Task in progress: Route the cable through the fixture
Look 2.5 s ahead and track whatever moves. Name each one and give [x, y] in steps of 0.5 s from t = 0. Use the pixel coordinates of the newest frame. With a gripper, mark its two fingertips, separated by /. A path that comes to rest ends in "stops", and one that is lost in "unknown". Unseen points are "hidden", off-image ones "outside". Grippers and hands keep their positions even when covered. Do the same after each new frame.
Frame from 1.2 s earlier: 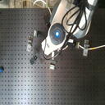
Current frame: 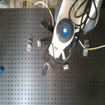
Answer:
white cable with colored tape marks: [63, 43] [62, 42] [61, 42] [59, 43] [58, 43] [57, 43]
robot's right gripper: [60, 41]/[61, 40] [59, 39]/[59, 38] [58, 40]/[58, 39] [56, 40]/[57, 39] [55, 39]/[55, 38] [54, 39]/[54, 38]

